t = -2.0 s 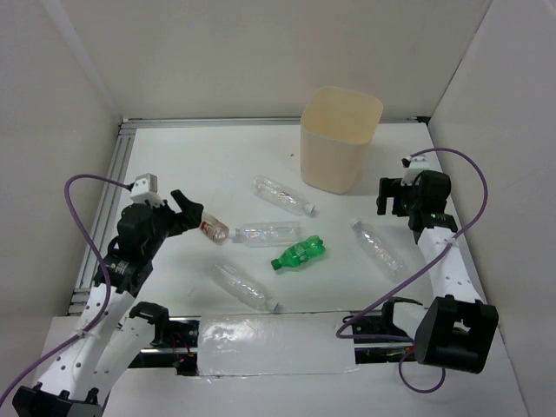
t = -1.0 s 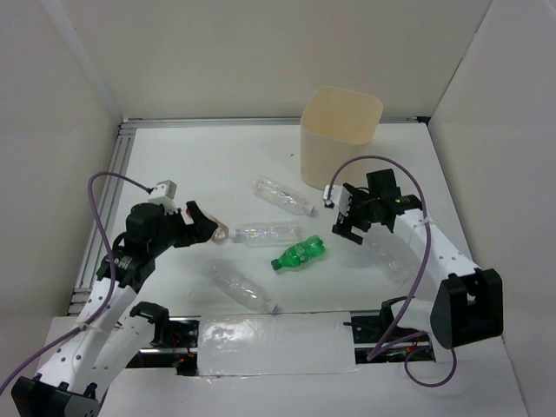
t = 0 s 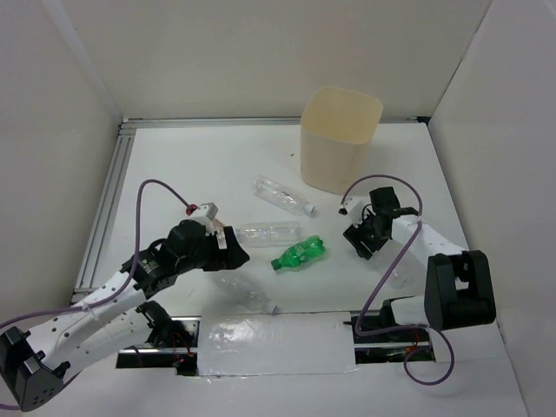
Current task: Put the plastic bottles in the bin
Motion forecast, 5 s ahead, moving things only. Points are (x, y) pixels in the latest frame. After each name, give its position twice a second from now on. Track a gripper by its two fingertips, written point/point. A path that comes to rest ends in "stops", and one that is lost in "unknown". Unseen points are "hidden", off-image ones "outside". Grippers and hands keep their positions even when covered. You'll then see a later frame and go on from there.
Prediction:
clear bottle with blue-white cap: (379, 249) (346, 164) (338, 97) (336, 111) (342, 134) (344, 141) (344, 141) (344, 141) (344, 139) (344, 139) hidden
clear plastic bottle: (244, 287) (244, 287) (243, 285) (242, 280) (277, 220) (306, 113) (322, 81) hidden hidden hidden hidden
green plastic bottle: (300, 253) (300, 253) (300, 253) (300, 253) (300, 253) (300, 253) (300, 253) (300, 253) (300, 253) (299, 249) (285, 141)
robot's left gripper: (223, 257)/(248, 256) (232, 287)/(260, 283) (233, 286)/(261, 280) (234, 287)/(256, 283) (272, 249)/(289, 253) (307, 106)/(324, 106) (322, 90)/(346, 90) (314, 94)/(344, 100) (201, 193)/(230, 187) (182, 228)/(204, 210) (193, 231)/(215, 214)
robot's right gripper: (359, 255)/(371, 241) (330, 171)/(338, 149) (317, 93)/(331, 75) (335, 90)/(356, 71) (344, 164)/(347, 156) (343, 228)/(345, 222) (342, 246)/(350, 222) (331, 256)/(330, 226) (312, 260)/(302, 234) (317, 258)/(308, 239) (308, 121)/(320, 98)

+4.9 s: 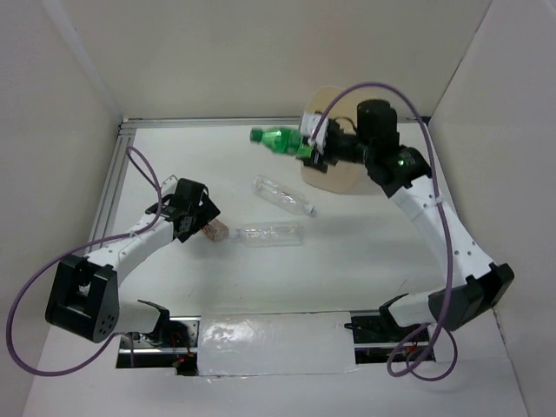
green plastic bottle: (285, 141) hidden hidden hidden hidden hidden (331, 151) (331, 151) hidden (331, 151) hidden
small bottle with red cap: (208, 224) (208, 224) (214, 221) (272, 131) (334, 104) (335, 137) (335, 137) (335, 137) hidden hidden hidden
wide clear bottle with white cap: (267, 234) (267, 234) (274, 234) (275, 235) (275, 235) (275, 235) (275, 235) (271, 234) (289, 144) (334, 122) hidden
robot's left gripper: (191, 231)/(213, 214) (195, 233)/(218, 217) (212, 228)/(221, 223) (258, 145)/(273, 141) (338, 101)/(353, 101) (315, 102)/(344, 104) (208, 211)/(237, 208) (196, 240)/(223, 233) (205, 237)/(233, 232) (217, 238)/(245, 235) (219, 239)/(246, 237)
robot's right gripper: (297, 157)/(303, 131) (340, 123)/(358, 103) (354, 128)/(374, 105) (349, 211)/(361, 182) (352, 230)/(356, 219) (334, 250)/(335, 220) (288, 254)/(283, 227) (283, 247)/(280, 228) (271, 159)/(277, 136) (328, 128)/(348, 107) (298, 124)/(302, 113)

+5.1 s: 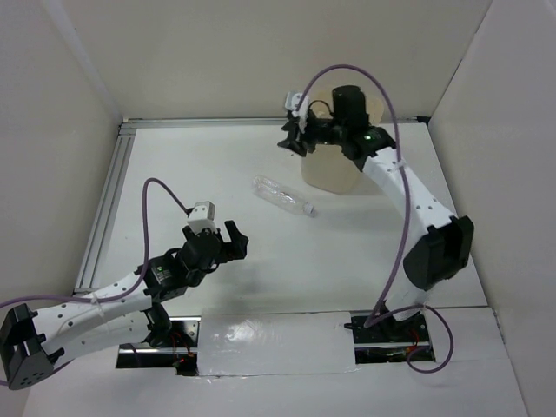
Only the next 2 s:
clear plastic bottle: (283, 195) (283, 196) (282, 198) (284, 159) (343, 105)
robot's left gripper: (219, 239)/(246, 237) (209, 245)/(235, 241) (208, 247)/(235, 242) (211, 244)/(238, 240) (215, 242)/(243, 240)
robot's right gripper: (277, 145)/(281, 130) (265, 196)/(274, 173) (274, 206)/(277, 194) (270, 125)/(276, 109) (336, 102)/(348, 88)

